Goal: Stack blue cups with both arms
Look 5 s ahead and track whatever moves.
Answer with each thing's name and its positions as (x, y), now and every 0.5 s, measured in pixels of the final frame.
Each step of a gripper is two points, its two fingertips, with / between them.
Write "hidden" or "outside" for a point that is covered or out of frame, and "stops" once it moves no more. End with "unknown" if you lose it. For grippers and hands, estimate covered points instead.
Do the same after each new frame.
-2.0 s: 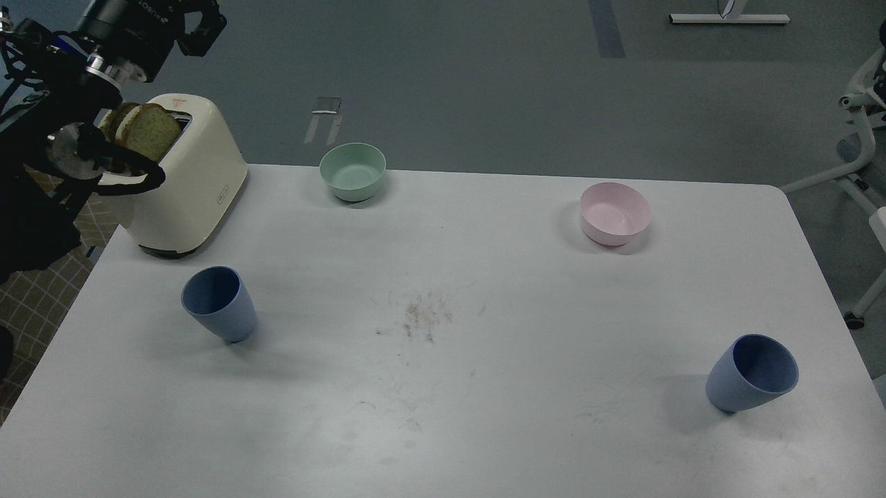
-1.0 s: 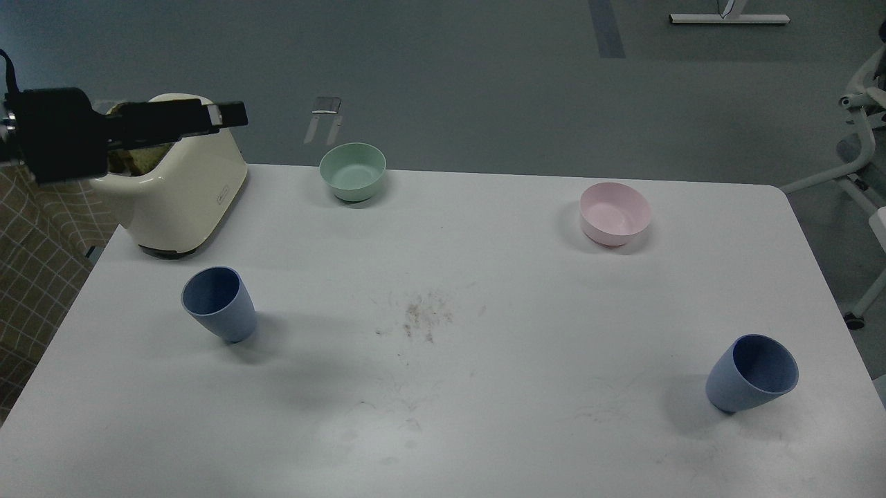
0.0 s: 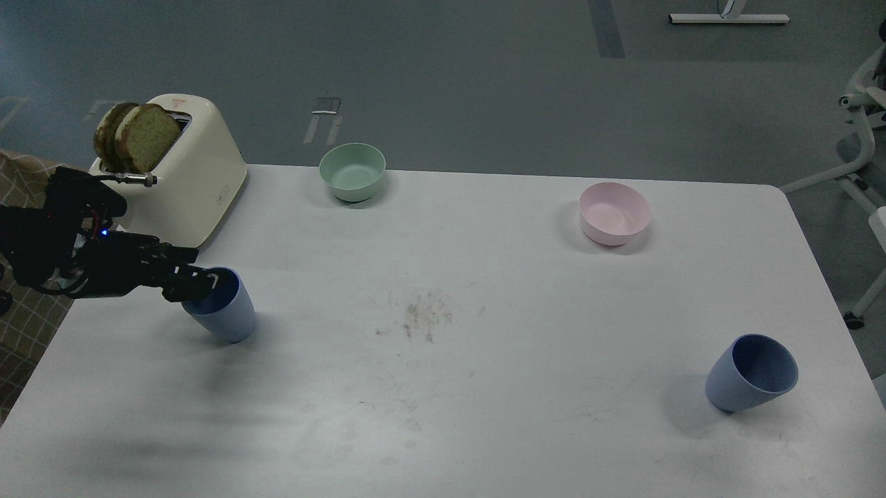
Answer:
blue cup: (220, 304) (220, 304) (233, 270) (411, 241) (454, 284) (462, 290) stops
robot's left gripper: (228, 274)/(201, 256) (203, 277)/(203, 277) (215, 249)/(215, 249) (399, 209)/(399, 209) (454, 255)/(454, 255) (459, 262)/(459, 262) (464, 267)/(456, 255) (469, 266)/(452, 240) (446, 68)/(417, 92) outside outside/(222, 2)
robot's right gripper: outside outside outside outside outside outside outside outside outside outside (808, 244)/(869, 238)

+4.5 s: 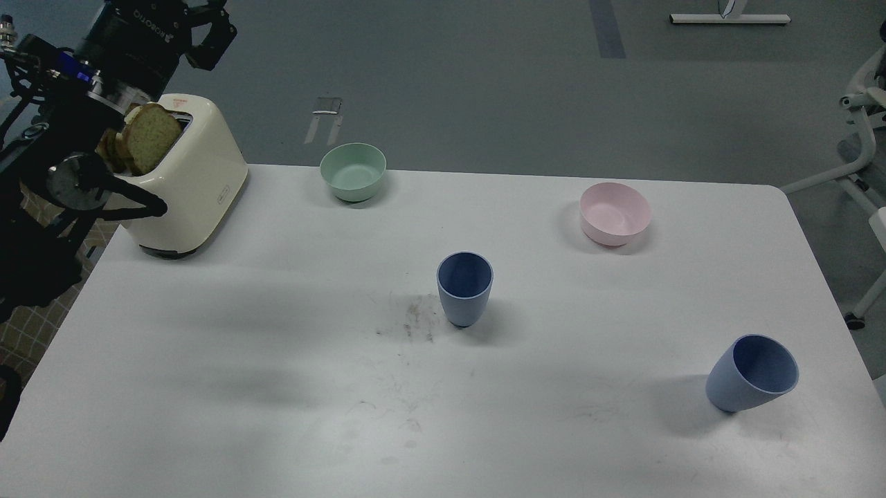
blue cup: (752, 372) (752, 372) (752, 372) (749, 372) (747, 372) (744, 372) (728, 325) (696, 131) (492, 161) (459, 224) (465, 239)
robot's left gripper: outside outside/(225, 4) outside/(238, 10) outside/(255, 18) stops
robot's right gripper: outside (803, 252)/(863, 247) (781, 319)/(839, 314) (771, 360)/(821, 355) (770, 357)/(802, 355) (764, 354)/(774, 353) (771, 337)/(771, 337) (757, 103)/(757, 103) (507, 140)/(507, 140) (471, 203)/(471, 203) (486, 213)/(486, 213)

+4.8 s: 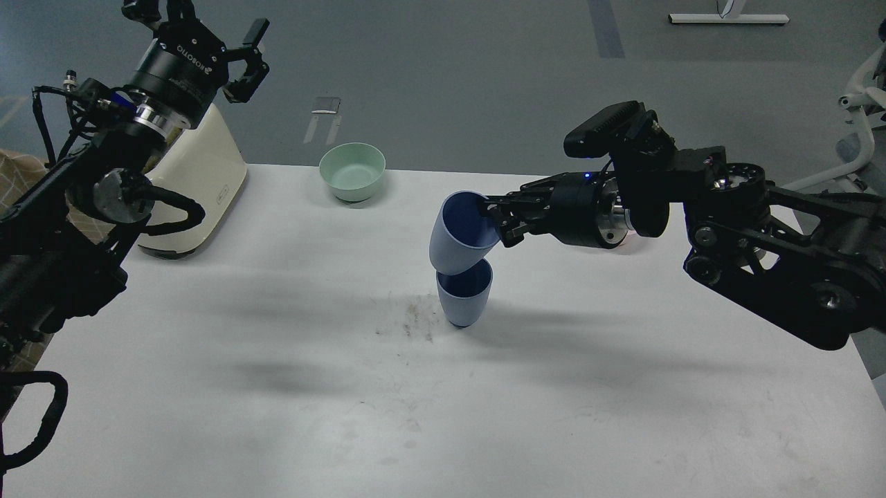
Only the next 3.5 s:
blue cup: (464, 232) (468, 249) (463, 256) (457, 263) (473, 266) stops
robot's left gripper: outside/(258, 18) outside/(260, 19) outside/(263, 20) outside/(265, 21) outside/(267, 22) outside/(263, 18) outside unknown
robot's right gripper: (483, 209)/(483, 209) (487, 224)/(487, 224) (494, 234)/(495, 233) (491, 239)/(501, 232) (492, 242)/(505, 233) (525, 54)/(577, 50) outside unknown

